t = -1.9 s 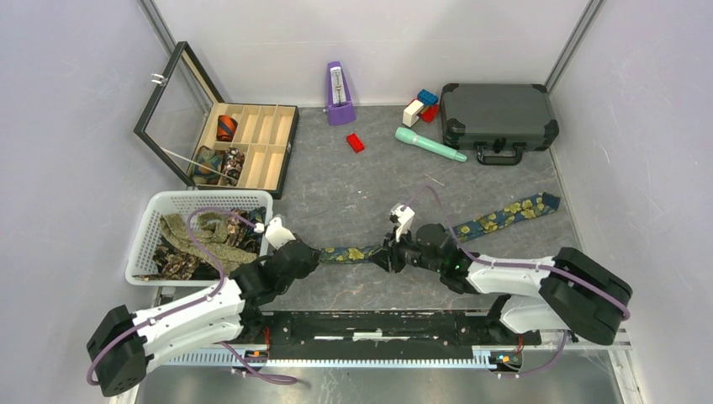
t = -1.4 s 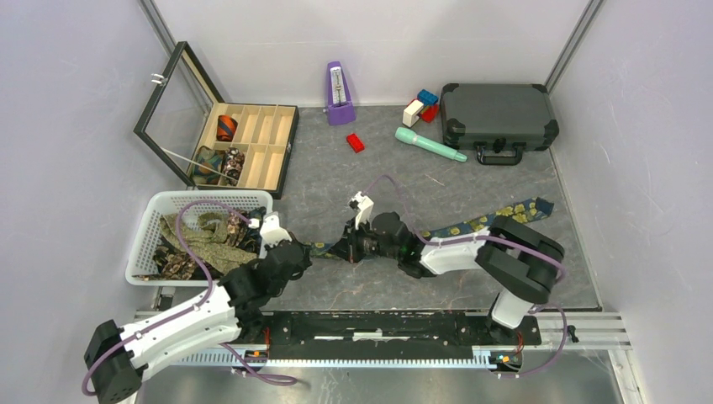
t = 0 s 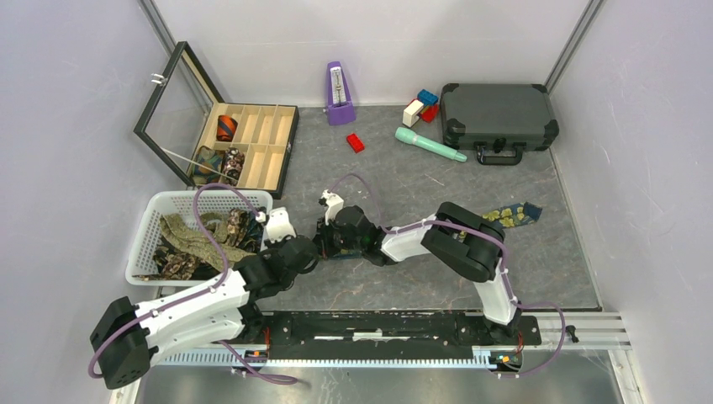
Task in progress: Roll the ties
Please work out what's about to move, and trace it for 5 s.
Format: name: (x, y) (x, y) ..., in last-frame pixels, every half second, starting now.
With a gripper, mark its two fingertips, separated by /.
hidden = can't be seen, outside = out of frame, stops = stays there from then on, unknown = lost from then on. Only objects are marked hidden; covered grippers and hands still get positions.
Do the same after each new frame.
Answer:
robot's left gripper: (296, 246)/(296, 246) (297, 246)/(297, 246) (297, 245)/(297, 245) (298, 244)/(298, 244) (299, 244)/(299, 244) (301, 243)/(301, 243) (306, 244)/(306, 244) (314, 244)/(315, 244) (314, 246)/(326, 244) (318, 247)/(318, 247) (318, 249)/(318, 249)
robot's right gripper: (308, 247)/(308, 247) (307, 249)/(307, 249) (315, 247)/(315, 247) (312, 254)/(312, 254) (303, 252)/(303, 252) (321, 248)/(321, 248) (347, 247)/(347, 247) (348, 249)/(348, 249) (348, 249)/(348, 249) (342, 246)/(342, 246) (323, 239)/(323, 239)

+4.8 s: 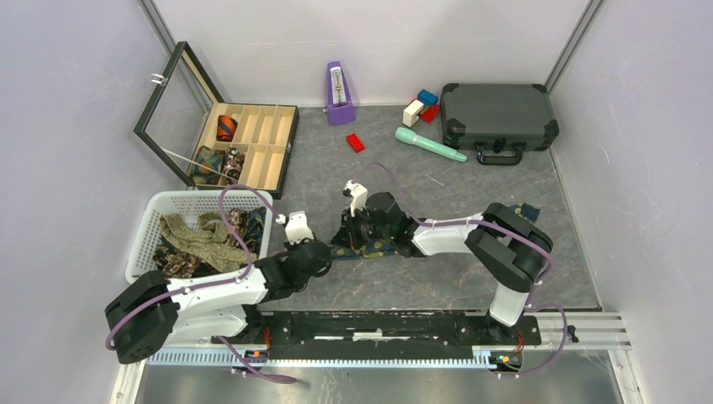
robot's left gripper: (318, 248)/(318, 248) (317, 249)/(317, 249) (312, 250)/(317, 249) (289, 248)/(310, 241) (295, 251)/(309, 244) (298, 248)/(310, 241) (301, 250)/(317, 242) (304, 253)/(321, 245) (315, 252)/(328, 246) (323, 249)/(327, 247) (324, 249)/(325, 249)
robot's right gripper: (332, 241)/(332, 241) (320, 248)/(320, 248) (319, 249)/(319, 249) (319, 249)/(319, 249) (319, 249)/(319, 249) (319, 249)/(319, 249) (325, 248)/(325, 248) (337, 247)/(337, 247) stops

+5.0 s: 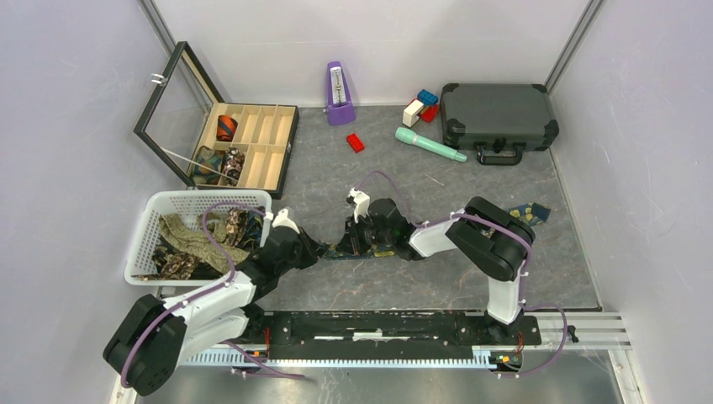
blue tie with yellow flowers: (433, 240) (431, 240) (429, 240) (429, 239) (431, 238) (445, 234) (457, 232) (456, 232) (449, 233) stops
robot's right gripper: (337, 247)/(338, 246) (337, 248)/(339, 247) (325, 248)/(325, 248) (326, 247)/(327, 247) (363, 239)/(365, 238) (382, 234)/(384, 233) (389, 235)/(391, 235) (357, 247)/(357, 246) (328, 247)/(328, 247) stops

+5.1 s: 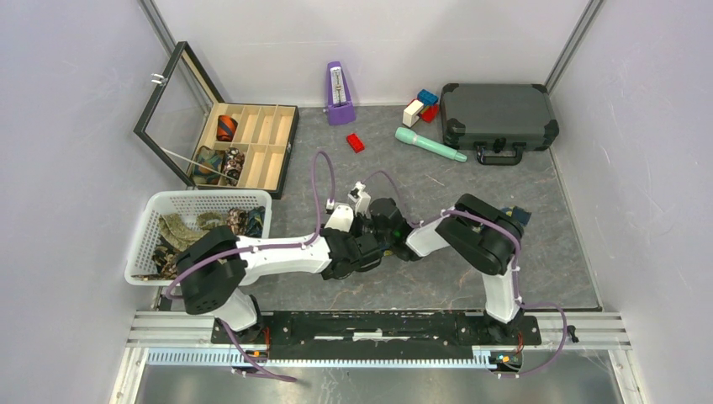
blue tie with yellow flowers: (448, 234) (451, 233) (455, 231) (459, 231) (461, 230) (462, 230) (462, 230) (458, 231) (453, 233) (445, 235) (439, 237)
robot's left gripper: (319, 248)/(320, 248) (318, 250)/(320, 250) (326, 250)/(327, 250) (324, 248)/(336, 251) (330, 249)/(343, 252) (337, 249)/(348, 252) (344, 250)/(353, 252) (343, 254)/(343, 254) (342, 253)/(342, 253) (335, 249)/(335, 249) (330, 250)/(330, 250)
robot's right gripper: (328, 244)/(328, 244) (365, 227)/(367, 226) (382, 225)/(384, 224) (385, 228)/(388, 227) (383, 222)/(386, 221) (381, 222)/(384, 221) (374, 224)/(377, 223) (364, 232)/(367, 231) (355, 235)/(360, 232) (354, 230)/(357, 228) (341, 245)/(344, 243)

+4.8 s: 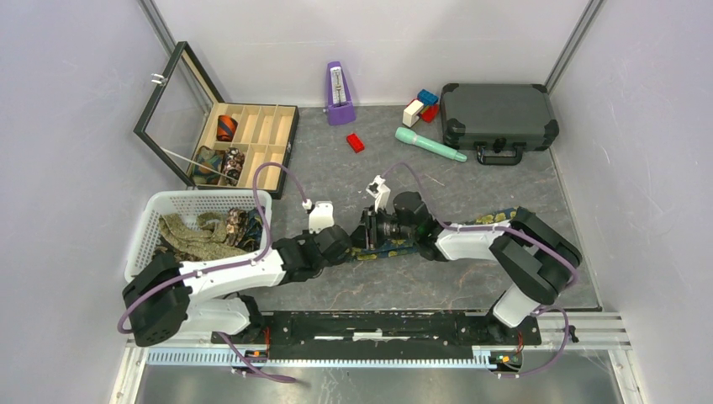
blue tie with yellow flowers: (440, 237) (437, 238) (437, 238) (433, 238) (427, 239) (425, 239) (424, 239) (424, 239) stops
robot's left gripper: (331, 248)/(331, 248) (331, 250)/(331, 250) (332, 250)/(332, 250) (318, 245)/(342, 243) (309, 251)/(326, 247) (315, 255)/(328, 252) (314, 250)/(330, 244) (316, 245)/(328, 241) (325, 242)/(327, 242) stops

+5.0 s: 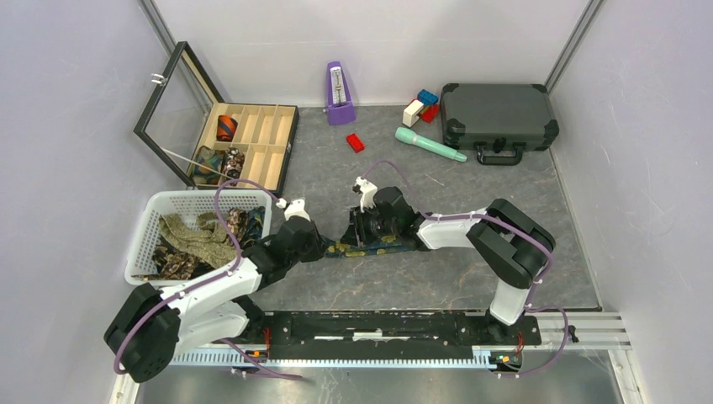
blue tie with yellow flowers: (419, 241) (419, 243) (419, 243) (419, 243) (423, 242) (436, 240) (447, 237) (453, 237) (457, 238) (455, 239) (446, 239)
robot's left gripper: (323, 244)/(326, 244) (320, 247)/(322, 247) (319, 247)/(322, 247) (321, 245)/(324, 245) (319, 243)/(322, 243) (317, 242)/(320, 243) (323, 242)/(326, 243) (328, 241)/(333, 242) (331, 242)/(343, 245) (337, 243)/(354, 248) (338, 237)/(350, 239)
robot's right gripper: (342, 240)/(346, 237) (347, 245)/(350, 243) (342, 247)/(344, 245) (330, 247)/(331, 247) (334, 246)/(335, 245) (377, 235)/(379, 234) (393, 233)/(395, 232) (398, 236)/(400, 235) (399, 237)/(402, 235) (394, 227)/(397, 225) (390, 222)/(393, 221)

